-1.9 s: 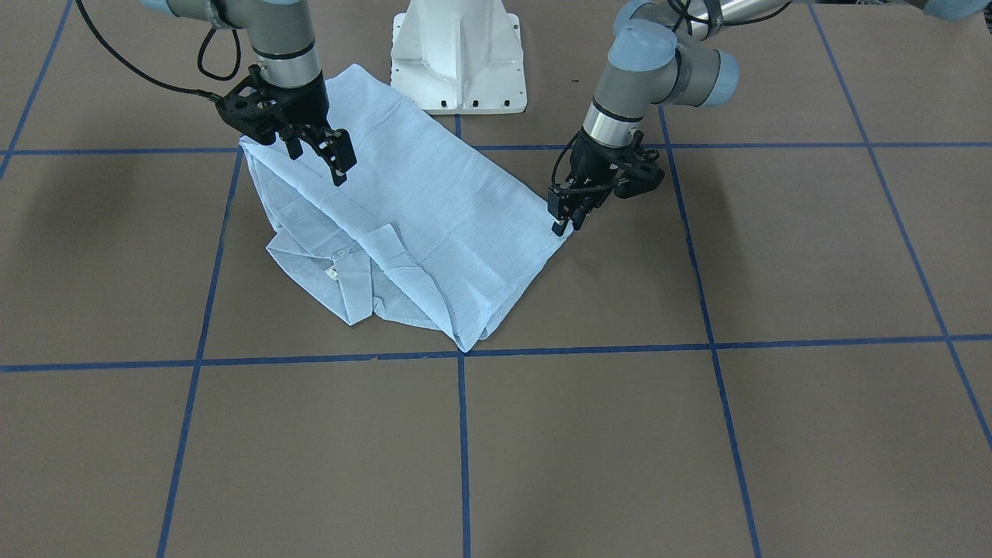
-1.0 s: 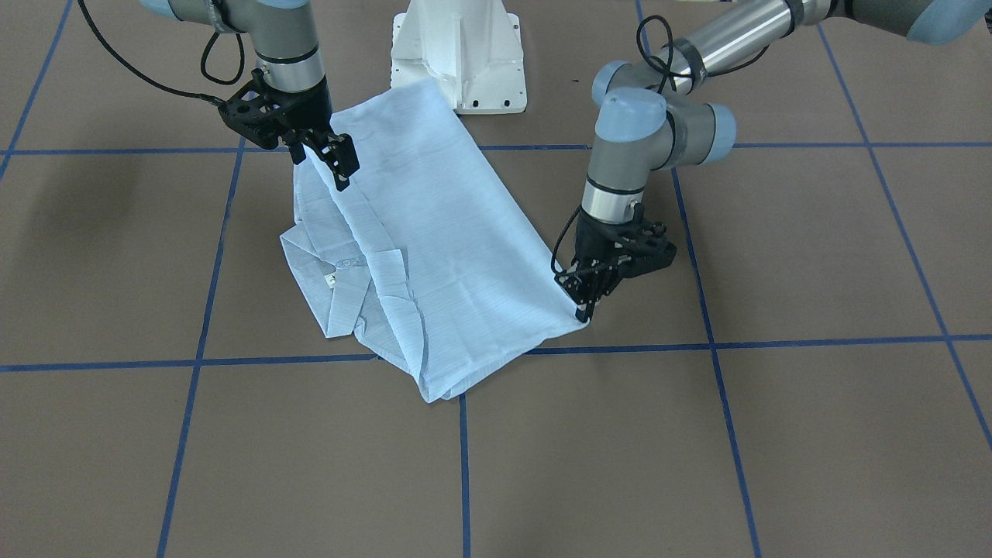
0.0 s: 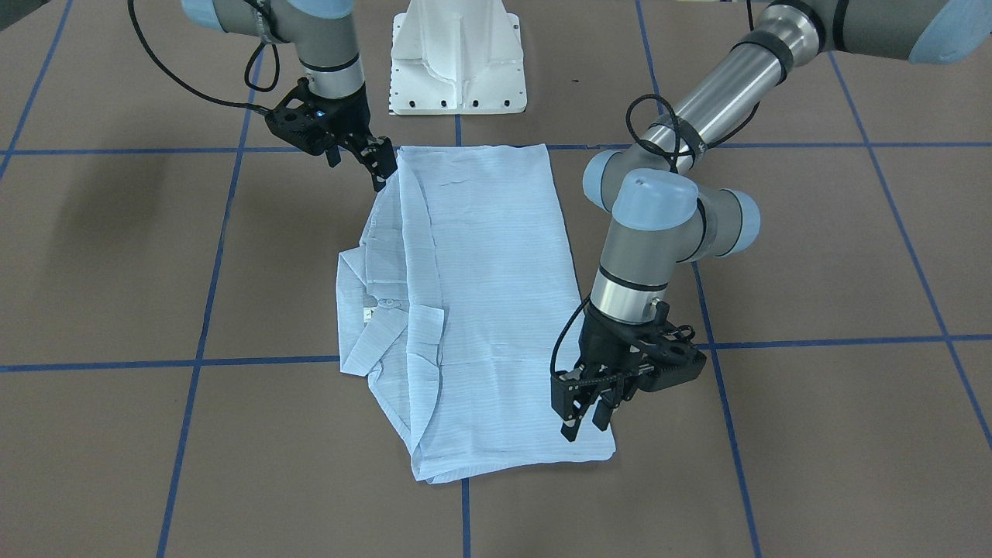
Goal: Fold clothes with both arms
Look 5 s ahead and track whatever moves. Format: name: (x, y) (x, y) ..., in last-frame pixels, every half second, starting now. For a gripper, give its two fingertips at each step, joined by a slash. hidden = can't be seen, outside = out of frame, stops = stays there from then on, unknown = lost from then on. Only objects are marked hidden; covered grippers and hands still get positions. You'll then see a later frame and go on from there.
robot's left gripper: (597, 429)/(572, 437) (615, 356)/(566, 363) (616, 346)/(567, 352) (614, 344)/(566, 350) (617, 342)/(569, 348) (615, 337)/(566, 342) (624, 320)/(576, 323) stops
robot's right gripper: (380, 188)/(338, 166) (410, 168)/(362, 159) (414, 173)/(365, 174) (398, 195)/(348, 198) (375, 209)/(323, 213) (387, 201)/(336, 192) (422, 184)/(389, 162) (424, 172)/(403, 146) (417, 172)/(398, 145) stops

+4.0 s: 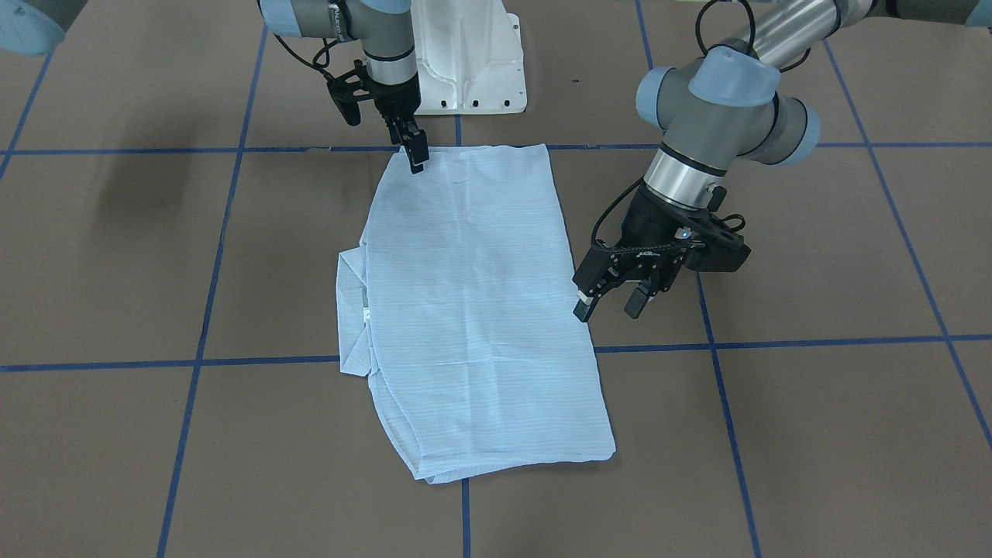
robot's left gripper: (628, 317)/(581, 319) (628, 317)/(581, 319) (627, 316)/(581, 319) (626, 315)/(580, 319) (614, 304)/(571, 309) (562, 208)/(526, 216) (550, 149)/(522, 158) (551, 149)/(526, 158) (545, 148)/(526, 156) (539, 150)/(530, 154) (531, 143)/(531, 143)
robot's right gripper: (417, 172)/(398, 145) (417, 168)/(399, 142) (415, 167)/(400, 145) (410, 160)/(408, 157) (410, 156)/(410, 156) (408, 148)/(408, 148) stops

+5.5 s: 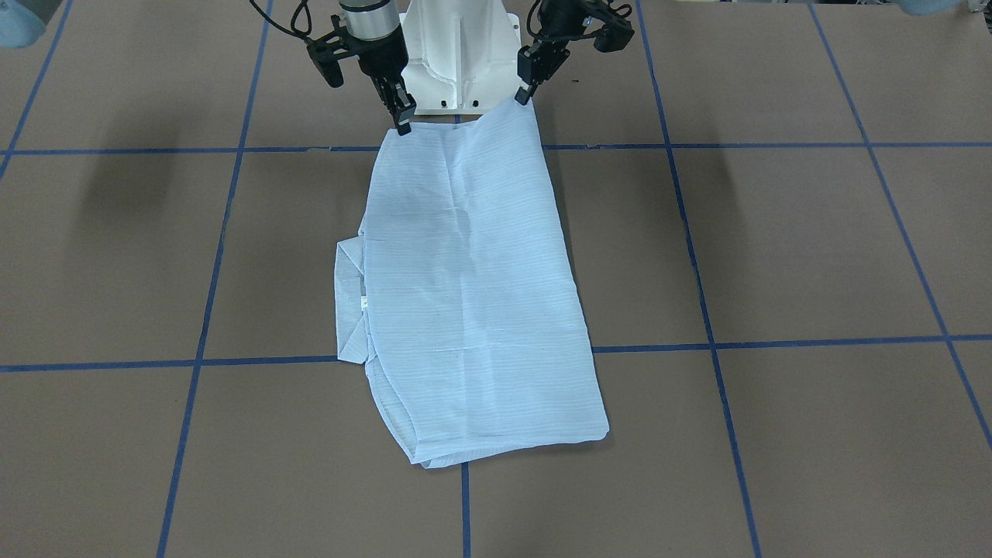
light blue shirt: (470, 295) (471, 317) (473, 339) (475, 351) (477, 358) (478, 362) stops
robot's left gripper: (520, 105)/(520, 106) (526, 135)/(525, 135) (553, 244)/(552, 244) (577, 325)/(576, 325) (590, 386)/(590, 386) (592, 402)/(592, 402) (602, 412)/(601, 413) (619, 422)/(606, 429) (628, 416)/(598, 431) (635, 386)/(597, 389) (700, 358)/(654, 350)
robot's right gripper: (404, 134)/(404, 134) (394, 162)/(394, 162) (400, 254)/(400, 254) (416, 351)/(416, 351) (416, 406)/(415, 406) (417, 428)/(417, 428) (420, 440)/(420, 440) (439, 461)/(423, 441) (450, 473)/(410, 428) (384, 424)/(332, 392) (230, 396)/(173, 374)

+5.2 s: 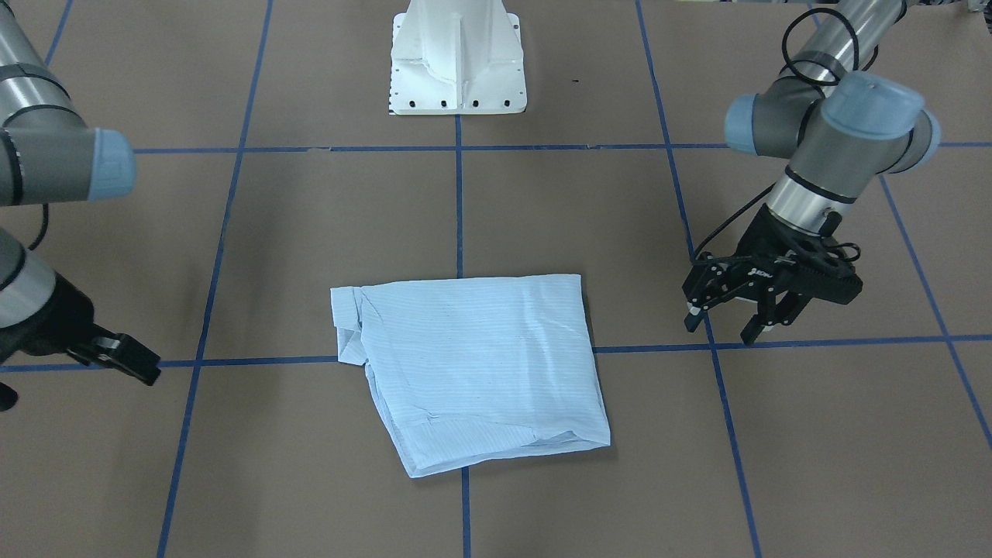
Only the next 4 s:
robot's left gripper: (736, 344)/(686, 332) (855, 292)/(792, 269) (931, 261)/(862, 238) (948, 242)/(875, 220) (990, 240)/(915, 218) outside/(963, 224) outside/(961, 213) stops
robot's right gripper: (160, 378)/(101, 360) (26, 304)/outside outside outside outside outside outside outside outside

